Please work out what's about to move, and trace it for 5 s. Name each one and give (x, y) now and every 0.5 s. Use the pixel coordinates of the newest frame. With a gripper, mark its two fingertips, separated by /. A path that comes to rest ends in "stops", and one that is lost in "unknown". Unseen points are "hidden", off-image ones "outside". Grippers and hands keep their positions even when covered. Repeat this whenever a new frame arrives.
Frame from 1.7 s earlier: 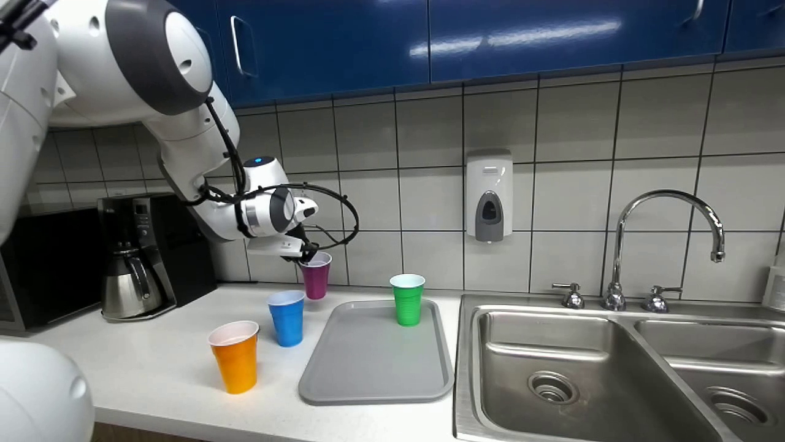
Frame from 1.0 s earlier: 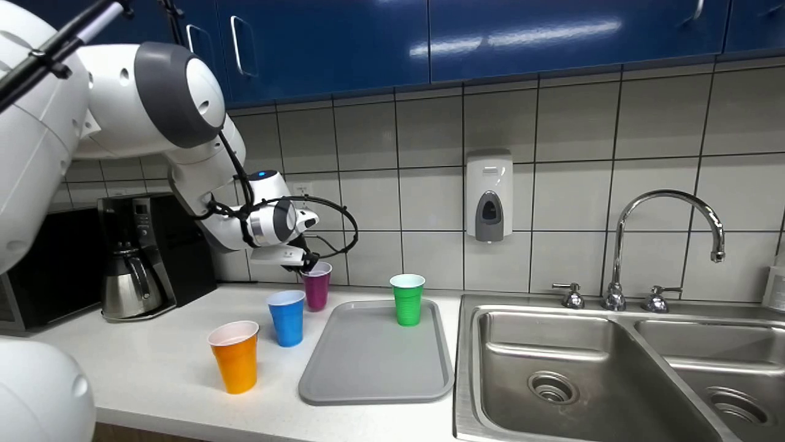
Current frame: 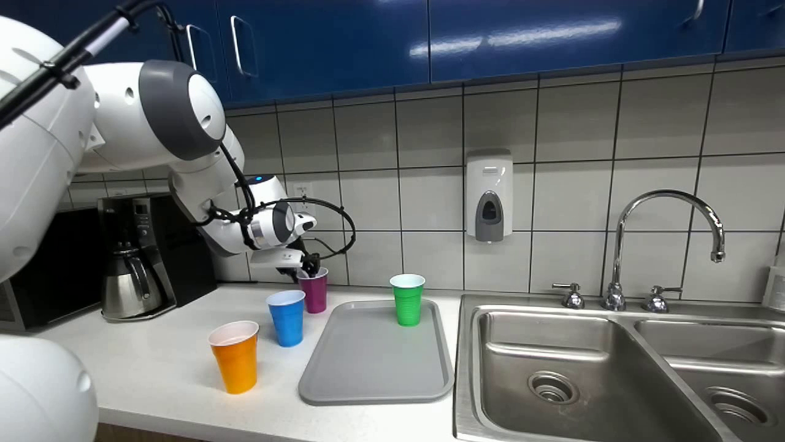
gripper: (313, 280)/(298, 282) (318, 276)/(291, 278) (317, 274)/(290, 276) (315, 266)/(287, 267) (316, 263)/(288, 263) (320, 261)/(292, 261) (327, 260)/(298, 260) (335, 262)/(306, 261) (344, 263)/(315, 262) (355, 266)/(326, 265) (369, 268)/(340, 267)

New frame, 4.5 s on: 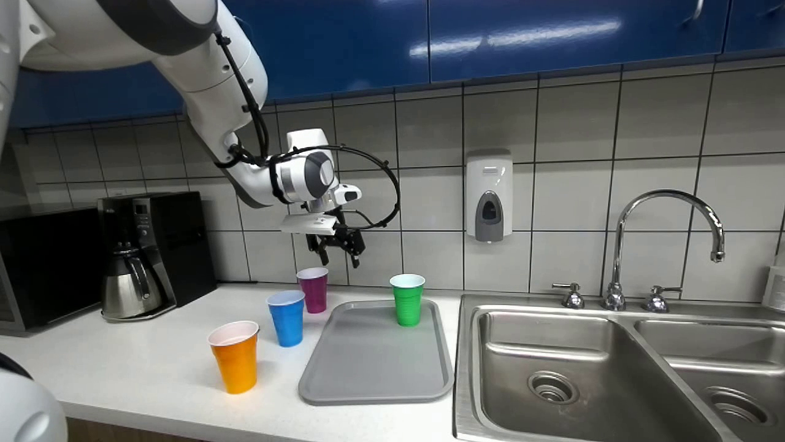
gripper: (356, 266)/(327, 265) (370, 268)/(341, 267) (386, 269)/(356, 267) (396, 269)/(367, 267) (400, 274)/(371, 272) (404, 274)/(376, 272) (408, 279)/(380, 277) (410, 282)/(383, 281) (405, 287)/(390, 285) (399, 285)/(398, 285) (399, 282)/(398, 282)

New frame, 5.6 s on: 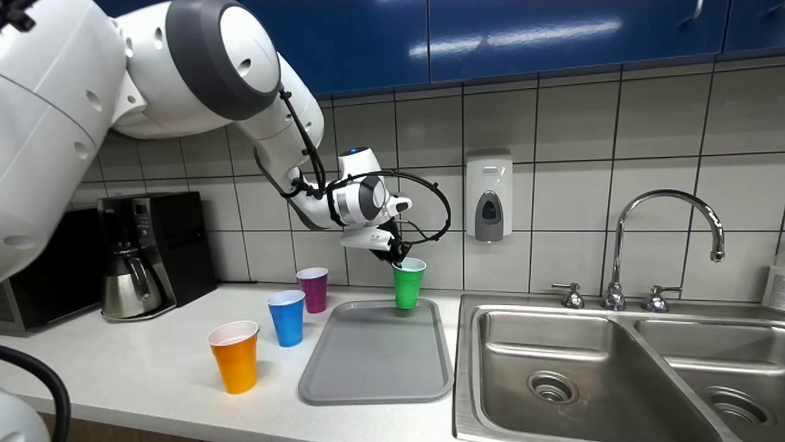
green plastic cup: (408, 284) (405, 279) (401, 279) (398, 280) (394, 282) (391, 284) (392, 288) (392, 292) (394, 297) (390, 302) (383, 310)
gripper: (399, 271)/(398, 271) (396, 265)/(394, 265) (392, 265)/(390, 265) (388, 267)/(386, 267) (384, 267)/(382, 266) (381, 269)/(380, 269) (382, 272)/(380, 272) (382, 276)/(380, 276) (382, 281)/(380, 281) (377, 285)/(375, 285) (368, 292)/(367, 291)

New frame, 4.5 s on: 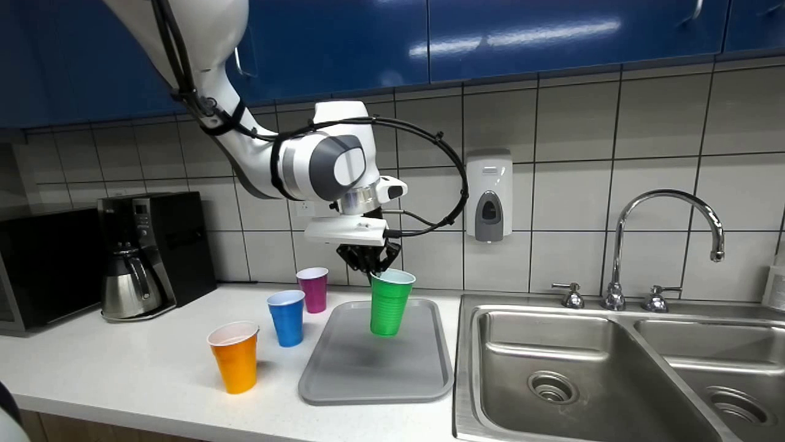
green plastic cup: (390, 302) (382, 311) (373, 320) (368, 325) (368, 330) (372, 332) (376, 335) (384, 339) (394, 343) (404, 348) (413, 352)
gripper: (377, 285)/(375, 285) (368, 292)/(366, 292) (358, 303)/(356, 303) (352, 308)/(350, 308) (350, 313)/(348, 313) (355, 316)/(353, 317) (358, 318)/(356, 319) (364, 321)/(362, 322) (375, 325)/(373, 325) (380, 330)/(377, 331) (393, 333)/(391, 333)

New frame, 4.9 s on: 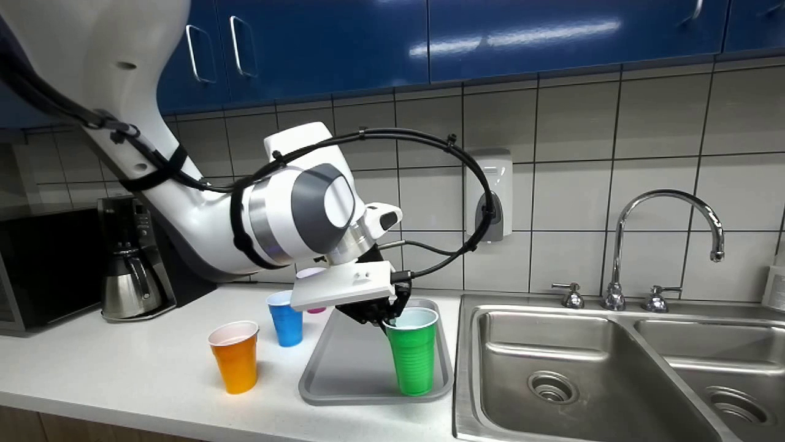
green plastic cup: (412, 351) (418, 358) (418, 369) (415, 374) (414, 376) (412, 382) (410, 389) (411, 398) (418, 404) stops
gripper: (391, 332)/(389, 333) (398, 340)/(396, 340) (396, 351)/(394, 351) (394, 358)/(392, 359) (392, 358)/(390, 358) (391, 362)/(388, 363) (388, 371)/(386, 371) (388, 380)/(386, 381) (399, 383)/(376, 386) (409, 379)/(363, 384) (408, 378)/(362, 382)

